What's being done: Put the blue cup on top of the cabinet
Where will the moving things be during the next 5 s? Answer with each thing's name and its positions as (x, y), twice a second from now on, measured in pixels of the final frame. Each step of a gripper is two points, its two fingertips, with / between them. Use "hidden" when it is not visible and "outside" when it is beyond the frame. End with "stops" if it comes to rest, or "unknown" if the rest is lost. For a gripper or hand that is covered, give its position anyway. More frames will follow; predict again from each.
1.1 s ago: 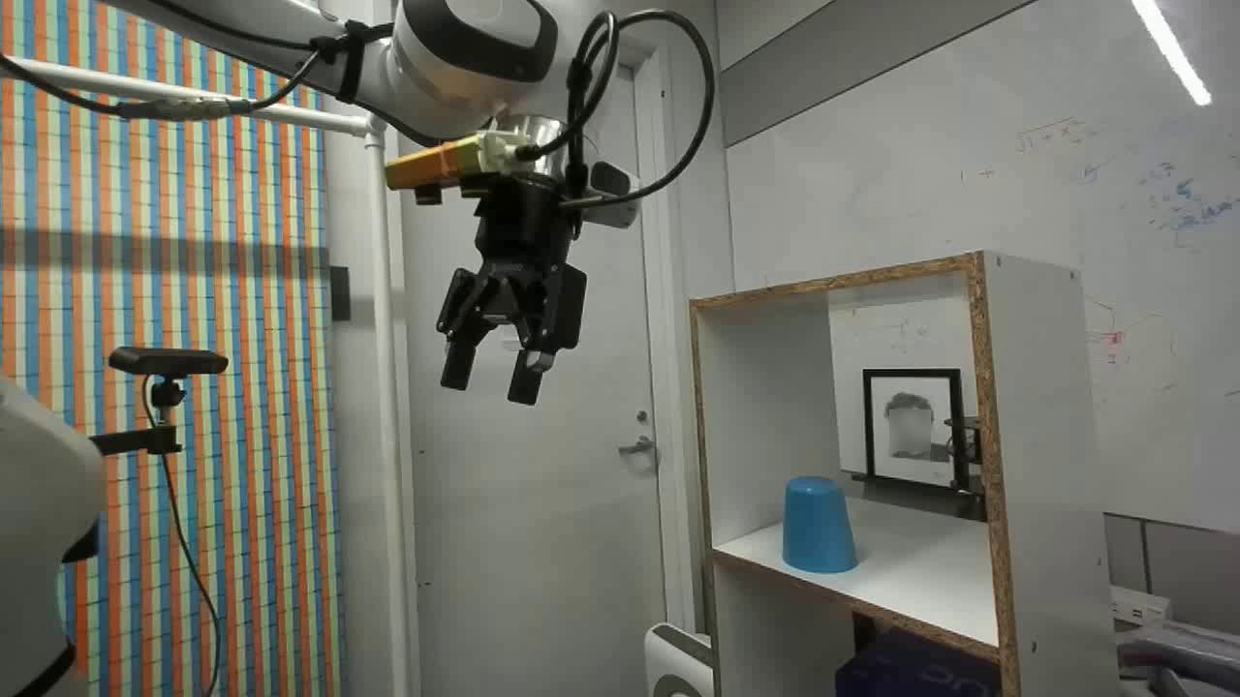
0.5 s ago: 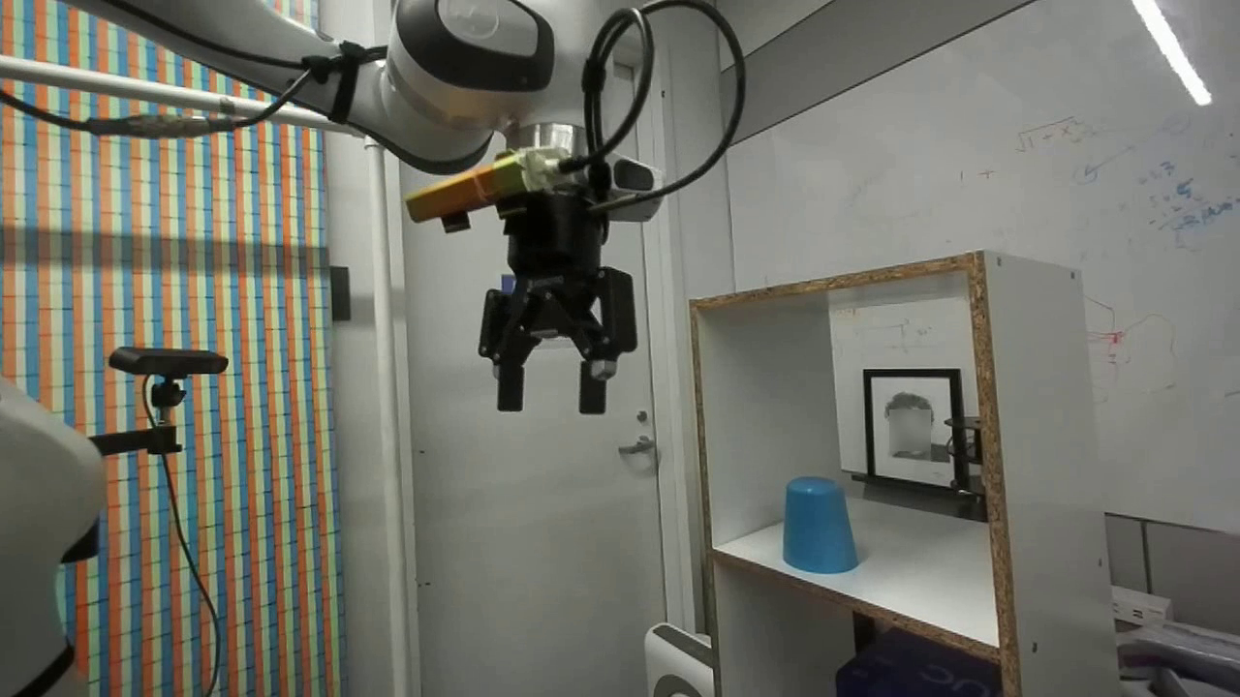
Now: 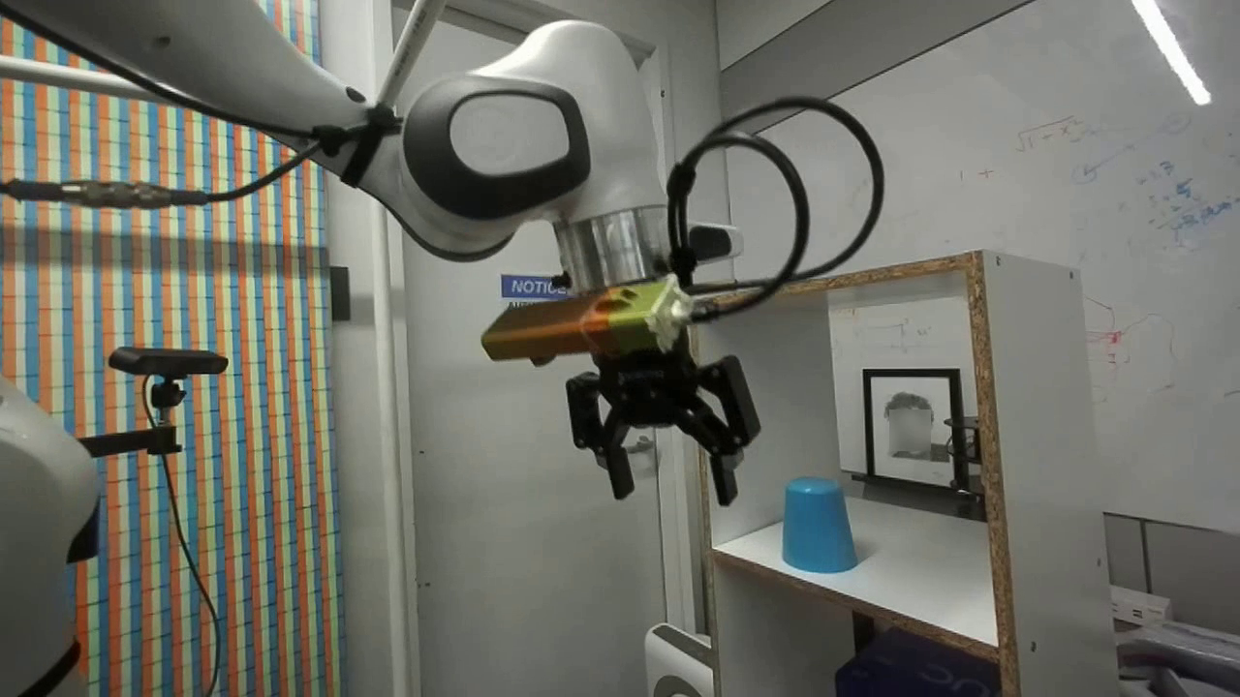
blue cup: (818, 527) (818, 527) (818, 527) (818, 527) (836, 524) (801, 559) (726, 620) (685, 651) (718, 480) (700, 226) (763, 108)
gripper: (728, 500)/(631, 497) (791, 559)/(695, 553) (834, 507)/(745, 509) (846, 504)/(762, 502) (875, 531)/(804, 527) (876, 532)/(811, 527) (785, 560)/(721, 545) (729, 655)/(665, 625) (763, 494)/(697, 482) (744, 198)/(684, 228) (816, 94)/(752, 128)

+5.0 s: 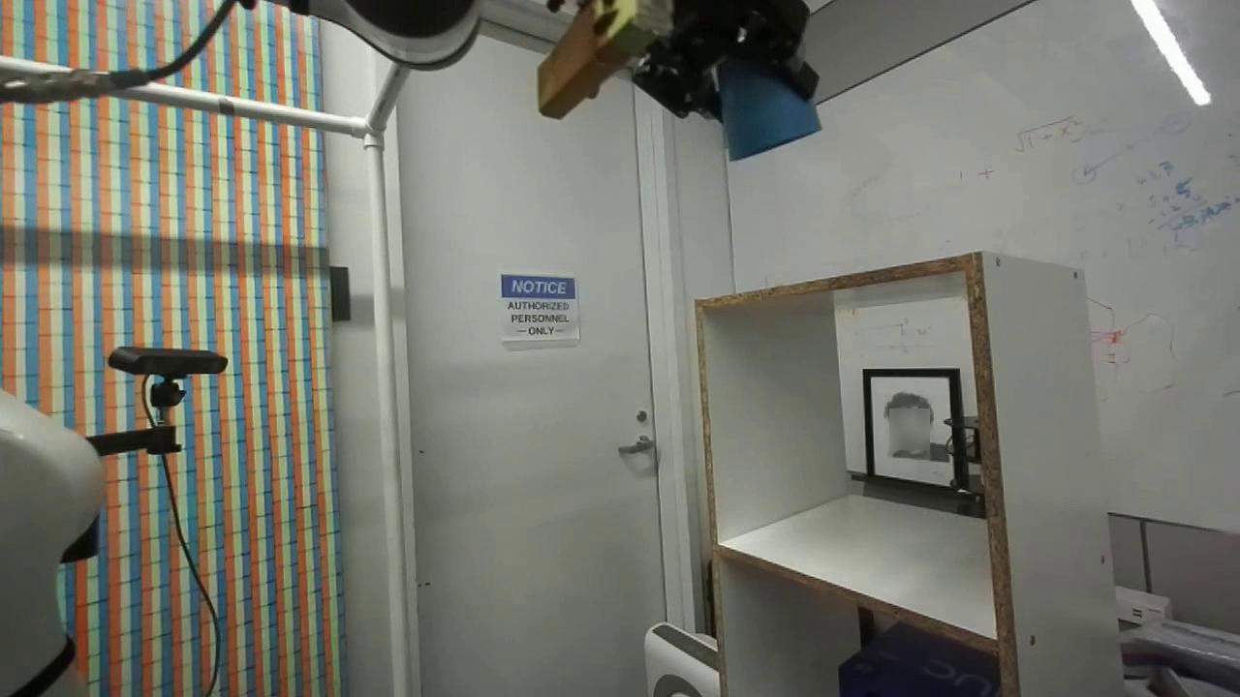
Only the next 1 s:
blue cup: (763, 108) (826, 167) (889, 225)
gripper: (816, 94)/(752, 128) (908, 183)/(842, 196) (948, 225)/(863, 232)

